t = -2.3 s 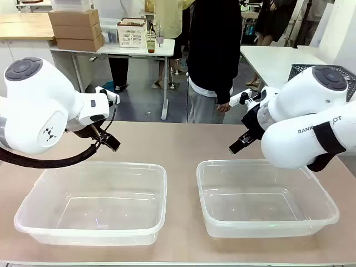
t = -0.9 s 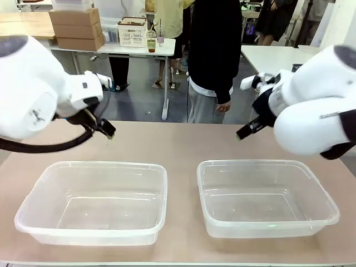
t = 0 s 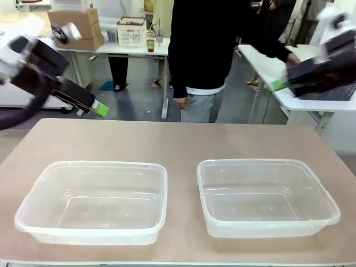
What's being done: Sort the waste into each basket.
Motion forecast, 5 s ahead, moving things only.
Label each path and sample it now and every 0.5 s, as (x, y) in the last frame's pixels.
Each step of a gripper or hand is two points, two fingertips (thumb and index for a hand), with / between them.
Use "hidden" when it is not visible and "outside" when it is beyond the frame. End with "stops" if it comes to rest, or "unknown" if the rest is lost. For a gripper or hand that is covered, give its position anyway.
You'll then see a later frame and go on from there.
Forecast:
dark gray woven basket: (325, 83) (324, 87) (286, 130) (284, 131) stops
crushed red can: hidden (307, 89) (271, 111) hidden hidden hidden hidden hidden hidden hidden hidden
crushed red can: hidden (319, 92) (273, 125) (269, 127) (266, 129) hidden hidden hidden hidden hidden hidden
crushed dark Pepsi can: hidden hidden (283, 135) (278, 137) (274, 139) (273, 138) (273, 138) (272, 136) (268, 128) (267, 127) (267, 131)
clear bottle with blue cap: hidden hidden (289, 133) (286, 134) (282, 135) stops
large clear bottle with black neck ring: hidden hidden (293, 122) (291, 126) (289, 130) stops
hand on the left: (187, 106)/(184, 110) (162, 118)/(159, 122) (161, 117)/(159, 121) outside outside outside outside outside (261, 118)/(269, 120) (274, 122)/(274, 129) (277, 125)/(275, 137)
hand on the right: (290, 66)/(298, 65) (300, 66)/(309, 67) (293, 105)/(303, 106) outside outside outside outside outside outside outside outside
robot's left gripper: (104, 113)/(91, 111) (28, 90)/(29, 107) (50, 98)/(49, 111) (45, 110)/(39, 121) (13, 140)/outside (16, 141)/outside (54, 154)/(27, 157) (50, 149)/(21, 152) (61, 175)/(27, 176) (69, 190)/(35, 192) (64, 189)/(38, 191)
robot's right gripper: (297, 93)/(276, 84) outside outside (333, 89)/(321, 63) (189, 164)/(155, 161) (187, 171)/(152, 167) (183, 185)/(144, 179) (186, 188)/(147, 183) (180, 196)/(143, 190) (174, 200)/(137, 193) (175, 208)/(150, 205)

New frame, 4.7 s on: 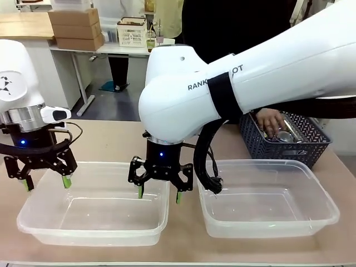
clear plastic bin: (97, 203) (97, 203) (94, 202) (93, 201) (91, 186) (97, 170) (117, 164) (146, 155) (181, 145) (177, 147) (177, 147)
crushed red can: hidden hidden hidden (271, 127) (275, 118) (266, 121) (266, 114) hidden hidden hidden hidden
crushed dark Pepsi can: (267, 129) (267, 132) (267, 132) (266, 132) (263, 131) (261, 123) hidden hidden hidden hidden hidden
hand on the left: (283, 125)/(278, 135) (274, 125)/(273, 138) (275, 127)/(273, 137) (275, 123)/(274, 135) (265, 115)/(269, 123) (269, 104)/(265, 110) (260, 102)/(254, 108) outside outside outside (245, 95)/(239, 102)
robot's left gripper: (67, 189)/(33, 191) (60, 186)/(37, 188) (46, 187)/(38, 188) (45, 186)/(40, 186) (31, 174)/(25, 175) (36, 151)/(29, 153) (41, 157)/(35, 158) (98, 129)/(93, 131) (123, 125)/(118, 127) (121, 130)/(116, 131) (121, 130)/(116, 131)
robot's right gripper: (175, 203)/(139, 196) (174, 206)/(150, 203) (166, 204)/(160, 203) (165, 203)/(161, 203) (173, 174)/(168, 174) (187, 158)/(182, 158) (187, 161)/(182, 160) (234, 151)/(229, 150) (253, 142)/(248, 141) (245, 143)/(241, 142) (245, 144)/(241, 143)

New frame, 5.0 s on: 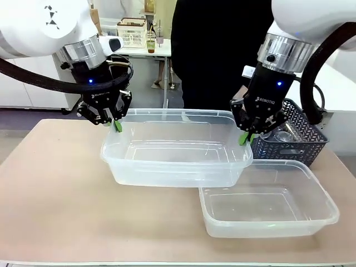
clear plastic bin: (177, 147) (177, 147) (177, 147) (177, 147) (177, 147) (177, 147) (177, 147) (177, 147) (177, 147) (177, 141) (176, 130)
crushed red can: hidden hidden (184, 103) (184, 130) (183, 158) (183, 159) (183, 159) (183, 159) (183, 159) (183, 151) (183, 138)
crushed red can: hidden hidden hidden hidden (184, 113) (186, 141) (185, 142) (182, 143) (181, 144) (180, 137) (180, 127)
crushed dark Pepsi can: hidden hidden hidden hidden hidden (245, 82) (194, 87) (209, 133) (215, 151) (213, 145) (211, 134)
hand on the left: (245, 95)/(239, 102) (214, 92)/(206, 107) (188, 92)/(180, 112) (187, 97)/(179, 116) (186, 103)/(179, 121) (243, 74)/(245, 93) (196, 72)/(188, 107) (189, 90)/(186, 107) (180, 96)/(178, 106) (166, 95)/(168, 106) (151, 93)/(161, 109)
robot's left gripper: (121, 130)/(116, 131) (121, 130)/(116, 131) (121, 130)/(116, 131) (121, 130)/(116, 131) (121, 130)/(116, 131) (121, 130)/(116, 131) (121, 130)/(116, 131) (121, 130)/(116, 131) (121, 130)/(116, 131) (121, 130)/(116, 131) (122, 123)/(117, 124)

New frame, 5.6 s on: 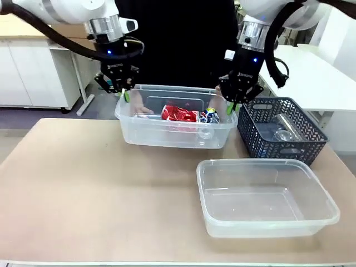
clear plastic bin: (176, 117) (176, 116) (177, 116) (177, 117) (176, 118) (174, 119) (171, 119) (167, 117) (148, 109) (98, 108) (50, 136)
crushed red can: (183, 122) (184, 122) (184, 122) (184, 124) (182, 126) (181, 127) (178, 128) (174, 126) (158, 114) (111, 107) (59, 141)
crushed red can: (179, 114) (180, 114) (181, 114) (181, 115) (179, 116) (178, 118) (176, 118) (173, 116) (153, 109) (90, 112) (43, 141)
crushed dark Pepsi can: (209, 122) (209, 121) (209, 121) (208, 122) (207, 123) (205, 124) (203, 125) (198, 124) (175, 116) (100, 121) (30, 157)
hand on the left: (132, 91)/(153, 112) (134, 89)/(154, 112) (136, 88)/(154, 111) (136, 87)/(154, 112) (135, 86)/(154, 112) (134, 86)/(153, 112) (132, 86)/(151, 112) (127, 85)/(144, 109) (106, 83)/(111, 99) (71, 94)/(68, 99) (38, 119)/(42, 123)
hand on the right: (217, 88)/(210, 110) (218, 88)/(211, 110) (219, 87)/(211, 109) (219, 87)/(211, 109) (218, 88)/(210, 110) (216, 88)/(208, 110) (214, 89)/(206, 110) (211, 88)/(204, 110) (197, 91)/(190, 110) (151, 111)/(145, 121) outside
robot's left gripper: (129, 103)/(125, 103) (130, 103)/(126, 104) (130, 103)/(125, 103) (135, 92)/(121, 94) (132, 73)/(106, 80) (135, 76)/(107, 84) (135, 74)/(107, 82) (141, 79)/(106, 92) (146, 91)/(109, 104) (213, 141)/(174, 151) (234, 162)/(197, 169)
robot's right gripper: (231, 115)/(228, 115) (231, 116)/(228, 115) (232, 116)/(228, 115) (254, 106)/(239, 99) (280, 95)/(255, 76) (276, 98)/(251, 78) (278, 96)/(253, 75) outside outside outside/(348, 157) outside/(354, 171)

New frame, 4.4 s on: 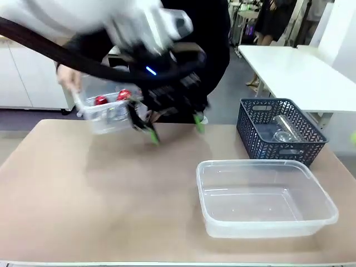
clear plastic bin: (110, 101) (50, 136) stops
clear plastic bin: (264, 199) (264, 199) (264, 199) (264, 199) (264, 199) (264, 199) (266, 198) (268, 198) (246, 182) (207, 157) (186, 154)
crushed red can: (123, 98) (59, 141) stops
crushed red can: (102, 105) (43, 141) stops
crushed dark Pepsi can: (118, 112) (30, 157) stops
clear bottle with blue cap: (281, 135) (281, 135) (281, 135) (279, 134) (276, 132) (272, 130) (271, 131) (270, 134) (270, 134) (270, 132) (270, 128)
hand on the left: (80, 88)/(75, 93) (38, 119)/(42, 123) outside outside outside (278, 110)/(273, 124) (275, 114)/(270, 126) (269, 120)/(264, 128) (268, 118)/(262, 126) (269, 110)/(263, 120) outside
hand on the right: (151, 111)/(145, 121) outside outside outside outside (279, 121)/(295, 129) (277, 122)/(294, 130) (273, 123)/(293, 132) outside outside (275, 117)/(281, 124)
robot's left gripper: (193, 125)/(154, 136) (233, 163)/(196, 171) (228, 168)/(192, 174) (219, 187)/(186, 191) (222, 188)/(189, 192) (216, 195)/(190, 198) (207, 197)/(196, 198) (203, 196)/(199, 196) (188, 170)/(184, 171) (142, 150)/(138, 152) (121, 147)/(117, 149)
robot's right gripper: outside outside outside/(342, 176) (348, 185)/(310, 179) (323, 191)/(290, 186) (322, 194)/(291, 190) (318, 195)/(303, 193) (319, 196)/(313, 196) (327, 195)/(320, 194) (274, 157)/(268, 155) (246, 150)/(240, 149)

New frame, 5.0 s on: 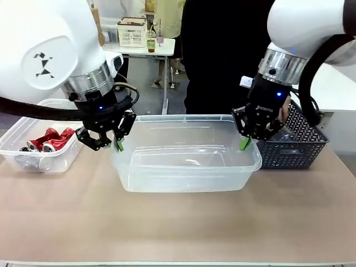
clear bottle with blue cap: (270, 128) (264, 117) (238, 96) (190, 113) (164, 134) (163, 142) (161, 148) (161, 148) (161, 149) stops
large clear bottle with black neck ring: (285, 133) (286, 132) (286, 132) (287, 131) (287, 128) (286, 124) (270, 106) (208, 80) (188, 121) (192, 138) (192, 138)
hand on the left: outside outside (234, 82)/(234, 97) (197, 101)/(196, 120) (175, 116)/(174, 136) (178, 120)/(179, 139) (189, 105)/(191, 125) (198, 66)/(199, 89) (184, 98)/(185, 115) (172, 104)/(182, 115) (142, 85)/(156, 91)
hand on the right: (275, 117)/(281, 124) outside (235, 75)/(239, 96) (258, 109)/(264, 124) (274, 129)/(284, 138) (277, 123)/(288, 132) (264, 101)/(272, 115) (219, 63)/(216, 86) (224, 83)/(219, 98) (220, 87)/(216, 99) (211, 88)/(207, 98)

